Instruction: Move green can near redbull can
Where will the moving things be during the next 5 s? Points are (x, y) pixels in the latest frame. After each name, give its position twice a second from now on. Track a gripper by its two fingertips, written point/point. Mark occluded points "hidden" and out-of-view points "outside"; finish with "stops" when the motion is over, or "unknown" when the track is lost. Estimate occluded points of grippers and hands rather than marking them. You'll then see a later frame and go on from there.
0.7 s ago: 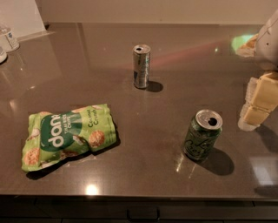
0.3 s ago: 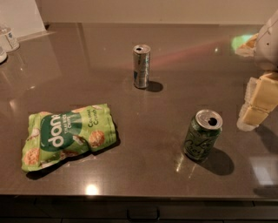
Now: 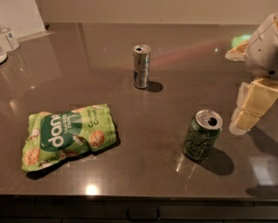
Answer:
green soda can: (202, 135) (202, 135) (202, 135) (202, 135) (202, 130) (200, 118) (197, 93) (192, 71) (184, 62) (175, 62) (169, 66)
robot gripper: (235, 131)/(227, 57) (224, 140)/(213, 68) (216, 146)/(205, 79) (210, 150)/(199, 89) (204, 142)/(196, 98) (198, 126)/(195, 96) (193, 101)/(192, 72) (188, 74)/(190, 52) (179, 64)/(182, 45) (170, 63)/(173, 46) (163, 67)/(167, 51)

